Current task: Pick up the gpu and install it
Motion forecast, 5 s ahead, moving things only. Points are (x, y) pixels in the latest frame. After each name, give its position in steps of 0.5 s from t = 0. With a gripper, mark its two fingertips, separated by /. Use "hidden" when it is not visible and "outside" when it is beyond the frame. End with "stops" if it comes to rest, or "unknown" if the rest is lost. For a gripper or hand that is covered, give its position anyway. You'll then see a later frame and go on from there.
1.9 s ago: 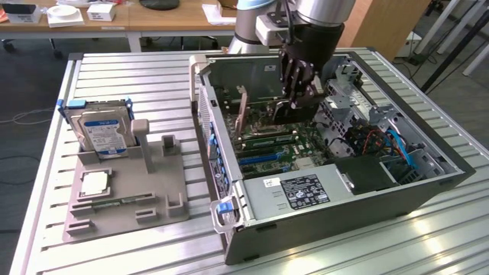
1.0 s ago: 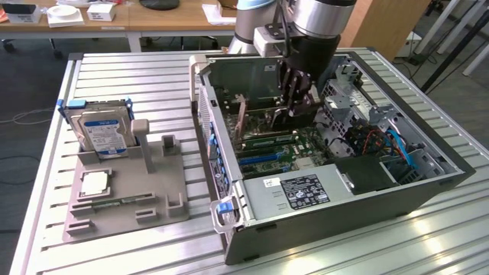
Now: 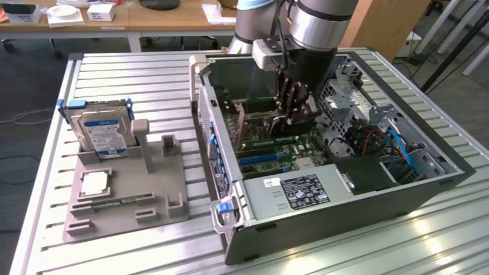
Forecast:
graphics card with metal bracket: (273, 129) (272, 131) (271, 134) (271, 135) (270, 135) (269, 137) (268, 139) (266, 141) (265, 143) stops
gripper: (282, 123)/(285, 130) (280, 127)/(284, 133) (279, 129)/(282, 135) (279, 129)/(282, 135) (279, 130)/(282, 136) (278, 132)/(281, 138) (277, 134)/(280, 141) (275, 137)/(279, 143) (273, 138)/(276, 145) stops

